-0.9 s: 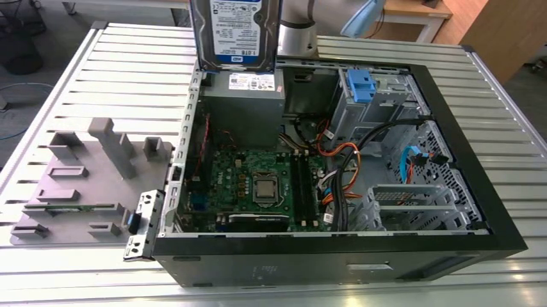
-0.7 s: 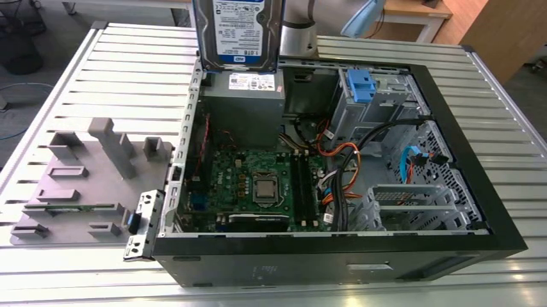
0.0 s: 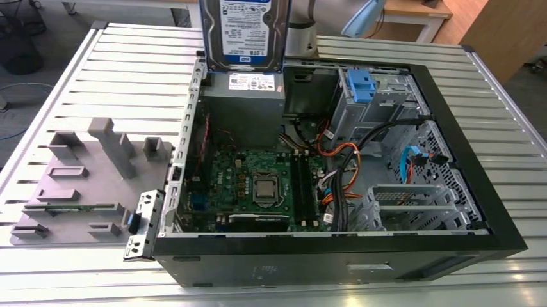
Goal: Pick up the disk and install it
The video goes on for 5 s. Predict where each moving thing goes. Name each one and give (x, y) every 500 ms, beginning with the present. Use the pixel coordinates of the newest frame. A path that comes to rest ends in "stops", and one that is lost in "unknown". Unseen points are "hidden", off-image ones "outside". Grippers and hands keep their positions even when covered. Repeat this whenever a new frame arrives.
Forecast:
hard disk in blue caddy: (245, 26) (250, 26) (254, 26) (258, 26) (263, 27) (268, 27) (272, 27) (277, 27) (282, 28) (287, 28) (292, 28)

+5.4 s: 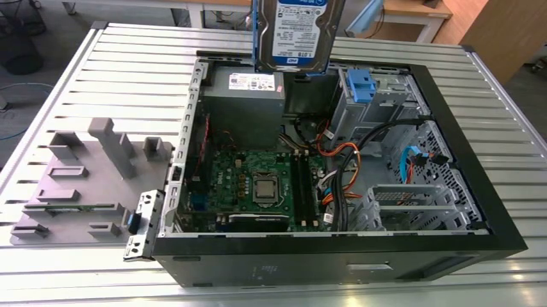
hard disk in blue caddy: (297, 28) (301, 28) (305, 28) (310, 28) (314, 29) (318, 29) (321, 29) (324, 29) (325, 30) stops

